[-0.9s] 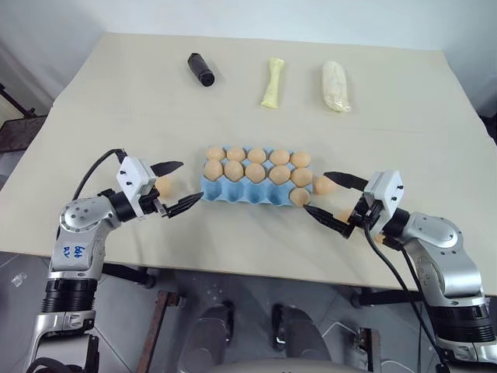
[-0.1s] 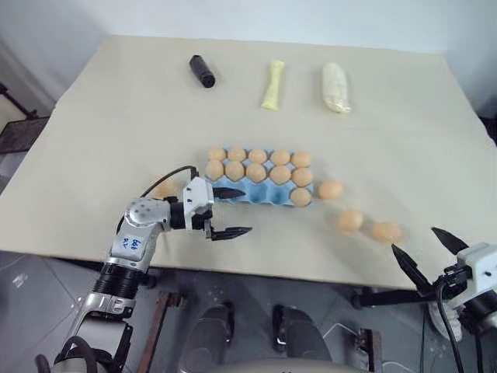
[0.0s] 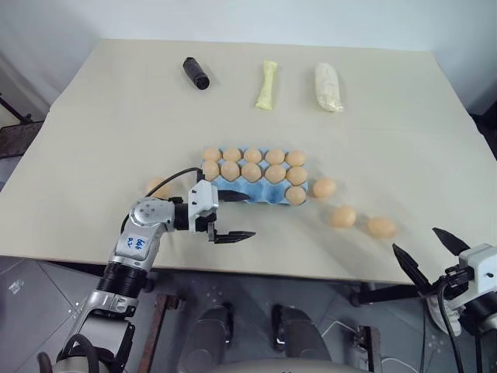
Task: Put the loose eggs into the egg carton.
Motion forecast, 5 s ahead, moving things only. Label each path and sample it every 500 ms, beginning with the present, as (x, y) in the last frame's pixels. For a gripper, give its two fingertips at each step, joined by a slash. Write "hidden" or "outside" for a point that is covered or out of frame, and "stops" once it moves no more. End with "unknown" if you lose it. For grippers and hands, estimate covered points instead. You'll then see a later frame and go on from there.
brown egg: (381, 227) (384, 226) (389, 222) (289, 188) (274, 193) (270, 193) (270, 193) (270, 193) (265, 194) stops
brown egg: (342, 217) (343, 216) (347, 218) (343, 218) (340, 217) (338, 216) (337, 215) (336, 214) (297, 194) (249, 191) (239, 191)
brown egg: (324, 188) (326, 187) (328, 189) hidden hidden (319, 186) (319, 186) (319, 186) (314, 187) (312, 185) (311, 184)
brown egg: (158, 188) (159, 188) (162, 186) (159, 186) (157, 189) (152, 191) (152, 192) (152, 193) (146, 196) (143, 197) (141, 197)
left gripper: (251, 197)/(256, 233) (245, 200)/(249, 236) (224, 194)/(235, 228) (200, 184)/(216, 216) (193, 188)/(212, 218) (212, 189)/(227, 221) (216, 191)/(230, 224) (210, 190)/(224, 222) (185, 191)/(204, 218) (173, 191)/(195, 216) (179, 190)/(201, 216)
right gripper: (432, 228)/(392, 243) (404, 212)/(377, 231) (397, 213)/(370, 225) (290, 176)/(273, 197) (283, 175)/(267, 204) (365, 199)/(340, 223) (371, 207)/(346, 228) (348, 204)/(328, 221) (299, 181)/(283, 204) (248, 173)/(237, 200) (264, 172)/(252, 199)

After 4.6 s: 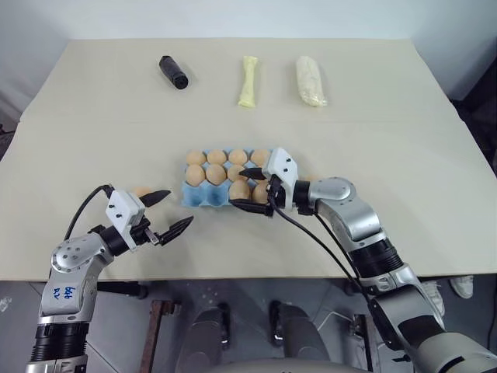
brown egg: (262, 193) (261, 192) (261, 191) (260, 190) (260, 190) (256, 191) (254, 191) hidden (252, 191) stops
brown egg: (239, 191) (238, 191) (238, 191) (237, 190) (237, 190) (232, 191) stops
brown egg: (311, 185) (310, 184) (309, 183) (308, 183) (311, 183) (257, 167) (216, 173) (207, 195) stops
brown egg: (142, 197) (141, 197) (140, 197) (139, 197) (140, 197) (134, 198) (132, 199) (131, 199) (130, 201) (137, 197) (156, 190)
left gripper: (171, 191)/(194, 216) (181, 189)/(203, 216) (192, 188)/(212, 216) (198, 186)/(217, 215) (193, 183)/(214, 212) (160, 194)/(185, 218) (144, 199)/(171, 220) (139, 201)/(168, 221) (112, 212)/(145, 228) (103, 209)/(137, 218) (139, 192)/(165, 202)
right gripper: (238, 173)/(228, 200) (270, 172)/(258, 198) (302, 171)/(288, 196) (321, 170)/(307, 194) (304, 175)/(297, 191) (249, 158)/(242, 180) (210, 159)/(202, 186) (219, 176)/(211, 210) (274, 183)/(268, 222) (280, 182)/(272, 222) (277, 180)/(269, 221)

